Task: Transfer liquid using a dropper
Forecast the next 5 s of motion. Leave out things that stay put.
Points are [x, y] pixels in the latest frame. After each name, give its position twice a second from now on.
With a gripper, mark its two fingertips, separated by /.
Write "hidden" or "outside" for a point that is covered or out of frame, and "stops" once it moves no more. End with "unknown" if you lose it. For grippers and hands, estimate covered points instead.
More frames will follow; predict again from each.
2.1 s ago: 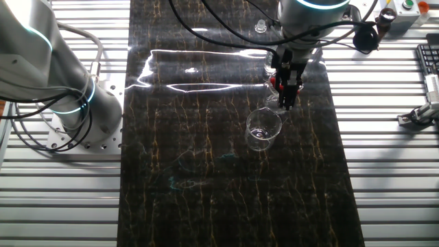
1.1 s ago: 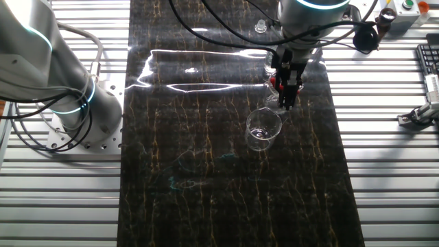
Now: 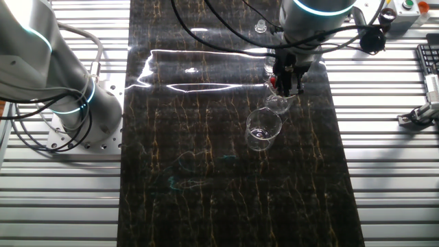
gripper: [278, 87]/[280, 95] [279, 90]/[279, 90] [279, 88]/[279, 88] [283, 82]/[284, 84] [281, 79]/[285, 92] [281, 81]/[284, 91] [281, 83]/[283, 90] [281, 84]/[283, 90] [282, 86]/[282, 87] [284, 81]/[284, 81] [286, 75]/[286, 76]

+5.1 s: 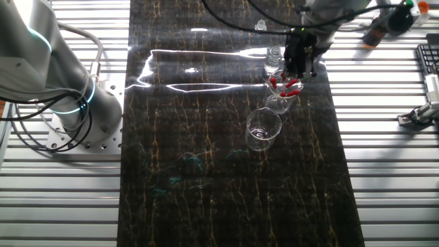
glass dropper with red bulb: [281, 88] [281, 83] [281, 79] [282, 77] [283, 76] [284, 76] [283, 77] [284, 77] [284, 72] [283, 67] [283, 61]
gripper: [286, 75]/[286, 75] [287, 71]/[287, 71] [287, 64]/[287, 65] [288, 64]/[288, 64] [291, 62]/[291, 62] [290, 63]/[290, 63] [290, 64]/[291, 64] [291, 63]/[291, 64] [290, 64]/[290, 64] [290, 59]/[290, 60] [289, 38]/[289, 39]

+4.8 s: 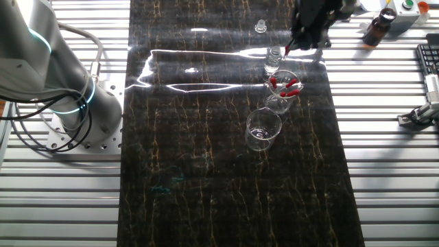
glass dropper with red bulb: [283, 63] [284, 54] [285, 43] [285, 42] [282, 42] [279, 44] [277, 48] [275, 51] [275, 54] stops
gripper: [290, 48]/[290, 49] [289, 33]/[289, 34] [291, 29]/[291, 29] [292, 29]/[292, 29] [290, 29]/[290, 29] [284, 30]/[284, 31] [283, 35]/[283, 35] [280, 40]/[280, 40] [280, 43]/[280, 44] stops

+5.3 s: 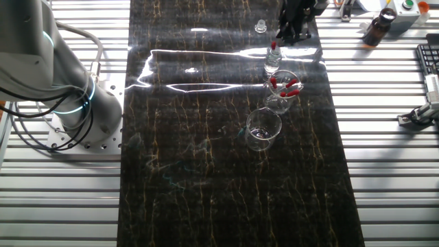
glass dropper with red bulb: [272, 56] [273, 57] [273, 58] [273, 57] [272, 57] [272, 57] [272, 56] [272, 56] [273, 54] [273, 51] [274, 47]
gripper: [279, 41]/[280, 46] [278, 37]/[281, 49] [273, 40]/[277, 52] [273, 44]/[276, 53] [272, 44]/[276, 55] [273, 45]/[276, 55] [273, 48]/[275, 54] [273, 49]/[274, 53] [274, 49]/[274, 51] [274, 45]/[275, 47] [275, 42]/[275, 44]

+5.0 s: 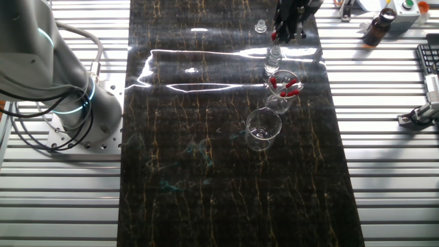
glass dropper with red bulb: [274, 47] [275, 45] [275, 43] [276, 44] [277, 49] [272, 66] [267, 79] [265, 84] stops
gripper: [275, 42]/[275, 44] [275, 38]/[276, 40] [277, 37]/[278, 39] [277, 39]/[278, 41] [278, 45]/[279, 48] [272, 65]/[272, 68] [265, 77]/[265, 80] stops

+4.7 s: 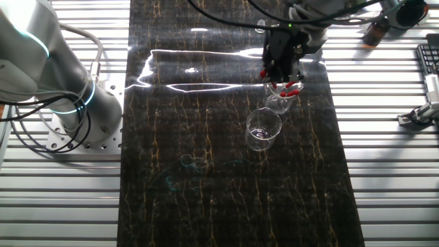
glass dropper with red bulb: [264, 84] [265, 87] [264, 102] [263, 112] [262, 120] [260, 126] [260, 130] [259, 131] [259, 132] [259, 134] [259, 137]
gripper: [265, 77]/[266, 80] [264, 87]/[265, 90] [265, 100]/[266, 103] [264, 109]/[265, 112] [263, 116]/[264, 119] [260, 122]/[261, 125] [260, 126]/[261, 128] [260, 127]/[261, 129] stops

